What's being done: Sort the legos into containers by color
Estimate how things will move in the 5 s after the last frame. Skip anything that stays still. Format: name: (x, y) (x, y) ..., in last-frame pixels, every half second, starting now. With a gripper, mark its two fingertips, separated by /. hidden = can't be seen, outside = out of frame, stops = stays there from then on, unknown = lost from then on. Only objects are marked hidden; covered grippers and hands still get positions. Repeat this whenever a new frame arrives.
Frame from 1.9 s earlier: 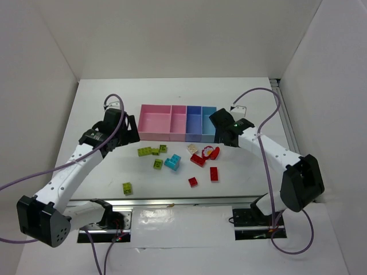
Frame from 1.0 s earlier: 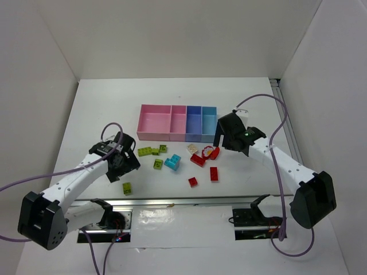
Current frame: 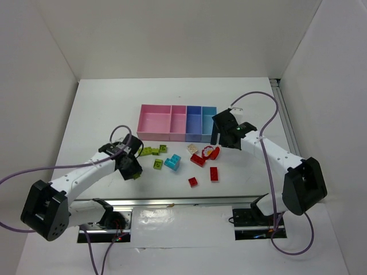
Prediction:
lime green brick: (136, 174) hidden (160, 118) stops
long red brick: (214, 174) (214, 174) (214, 174) (213, 175) (211, 175) (210, 175) (211, 172) (211, 172) (213, 173) (214, 171) (211, 157)
robot's left gripper: (133, 176)/(139, 173) (153, 124)/(159, 122) (151, 120)/(165, 117) (145, 117)/(161, 114) (141, 126)/(158, 124) (137, 133)/(153, 131) (132, 154)/(149, 152) (134, 157)/(150, 155) stops
robot's right gripper: (218, 142)/(237, 145) (222, 137)/(241, 142) (215, 165)/(234, 168) (209, 171)/(226, 172) (205, 167)/(223, 168) (203, 177)/(216, 175) (204, 142)/(212, 142) (208, 165)/(225, 163) (206, 173)/(220, 171) (207, 171)/(220, 169) (206, 155)/(219, 153)

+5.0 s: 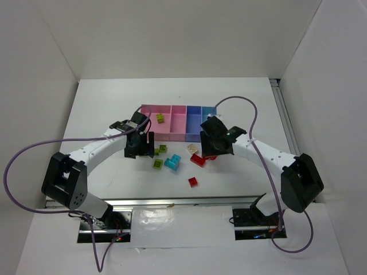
long lime green brick: (144, 151) (144, 151) (144, 151) (144, 151) (144, 151) (143, 149) (153, 122) (156, 120) (157, 125) (157, 129) (157, 131)
long red brick: (210, 156) (214, 132) (212, 128) stops
robot's left gripper: (136, 157)/(152, 156) (135, 155)/(151, 154) (135, 156)/(151, 155) (136, 152)/(152, 152) (136, 150)/(151, 148) (135, 151)/(148, 148) (146, 114)/(159, 112) (145, 119)/(162, 117) (143, 124)/(160, 122) (142, 127)/(159, 126) (143, 129)/(160, 128)
robot's right gripper: (206, 153)/(219, 152) (207, 125)/(220, 125) (204, 121)/(221, 121) (210, 121)/(228, 121) (211, 125)/(229, 125) (211, 125)/(229, 126) (213, 131)/(230, 133) (211, 148)/(226, 151) (210, 150)/(219, 152) (213, 148)/(222, 151) (216, 150)/(224, 153)

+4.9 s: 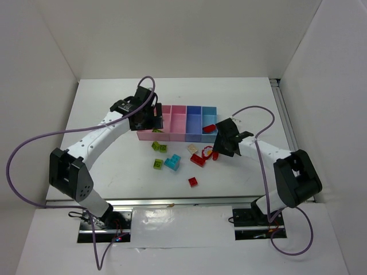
lime green brick: (158, 164) (158, 164) (158, 164) (158, 164) (158, 164) (157, 164) (155, 164) (153, 163) (158, 122) (152, 120) (151, 120)
curved red piece: (216, 154) (217, 154) (222, 157) hidden hidden (207, 124) (209, 121) stops
robot's left gripper: (143, 128)/(160, 127) (143, 133)/(161, 132) (145, 134)/(163, 133) (146, 135)/(163, 134) (141, 152)/(158, 151) (145, 155)/(160, 153) (150, 164)/(163, 163) (149, 163)/(156, 163) (154, 121)/(161, 120) (146, 122)/(162, 120) (148, 120)/(165, 118)
robot's right gripper: (216, 150)/(224, 153) (218, 151)/(223, 152) (218, 151)/(234, 156) (223, 159)/(228, 161) (215, 121)/(220, 122) (201, 116)/(218, 119) (209, 116)/(227, 120) (210, 119)/(228, 122) (215, 121)/(233, 125) (214, 148)/(231, 153) (201, 151)/(217, 157)

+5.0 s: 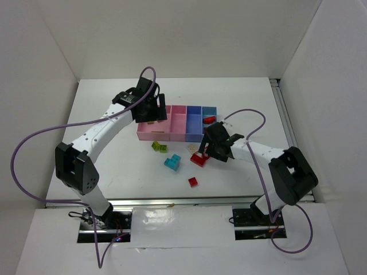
small lime green brick: (155, 146) (155, 146) (155, 146) hidden (155, 146) (152, 148) (151, 141) (156, 126) (162, 126) hidden hidden
rounded red flower piece: (207, 152) (210, 154) hidden (209, 123) stops
robot's left gripper: (148, 120)/(165, 118) (148, 126)/(165, 125) (146, 142)/(162, 141) (148, 154)/(162, 152) (150, 148)/(161, 145) (147, 151)/(156, 147) (148, 142)/(152, 141) (154, 118)/(159, 116) (147, 123)/(163, 120) (149, 144)/(166, 141) (153, 148)/(169, 146)
robot's right gripper: (201, 152)/(217, 157) (210, 151)/(218, 154) (211, 121)/(219, 124) (206, 118)/(221, 122) (216, 118)/(232, 123) (217, 122)/(233, 126) (217, 124)/(233, 128) (214, 142)/(230, 146) (187, 174)/(204, 169) (186, 189)/(199, 182) (190, 181)/(195, 178)

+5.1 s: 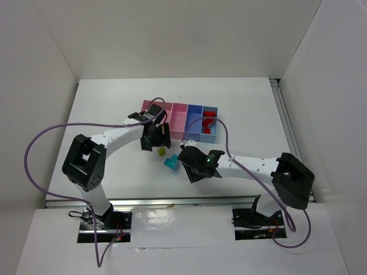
small lime green brick: (162, 152) (162, 152) (161, 152) (160, 151) (159, 145) (161, 140) (160, 137) hidden (153, 123) hidden hidden
long red brick: hidden (198, 160) (198, 160) (198, 160) (198, 160) (198, 160) (198, 160) (198, 161) (199, 161) (203, 148) (209, 129)
robot's left gripper: (152, 150)/(168, 147) (154, 153)/(169, 150) (156, 155)/(166, 153) (158, 153)/(163, 152) (155, 144)/(169, 143) (158, 144)/(163, 144) (154, 118)/(159, 118) (143, 118)/(158, 117) (141, 113)/(157, 110) (141, 140)/(159, 141) (156, 151)/(174, 156)
robot's right gripper: (191, 178)/(197, 175) (206, 129)/(213, 129) (205, 116)/(223, 117) (211, 106)/(230, 109) (212, 115)/(231, 118) (212, 115)/(231, 118) (210, 122)/(228, 123) (194, 164)/(209, 156) (193, 163)/(202, 157) (199, 143)/(205, 141) (205, 124)/(217, 123)

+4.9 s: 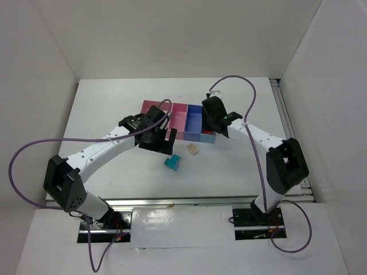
rounded teal printed brick: (171, 164) (171, 164) (171, 164) (181, 153) (182, 122) (186, 120) (185, 127) (184, 129) (184, 129) (186, 126) (177, 130)
small teal brick: (175, 159) hidden hidden (185, 147) (190, 126) (193, 126) (190, 134) (188, 137) (188, 137) (189, 134) (192, 124)
robot's left gripper: (153, 149)/(171, 153) (165, 159)/(181, 167) (168, 161)/(179, 166) (178, 150)/(183, 153) (181, 123)/(184, 125) (185, 120)/(188, 124) (181, 127)/(184, 132) (179, 129)/(182, 134) (179, 129)/(182, 134) (181, 126)/(184, 131) (174, 127)/(178, 131)
robot's right gripper: (206, 125)/(214, 124) (205, 118)/(220, 118) (212, 117)/(228, 118) (220, 118)/(236, 121) (215, 109)/(226, 115) (204, 110)/(212, 120) (192, 116)/(200, 125) (184, 128)/(188, 133) (184, 129)/(186, 131) (186, 126)/(188, 128) (192, 121)/(194, 123)

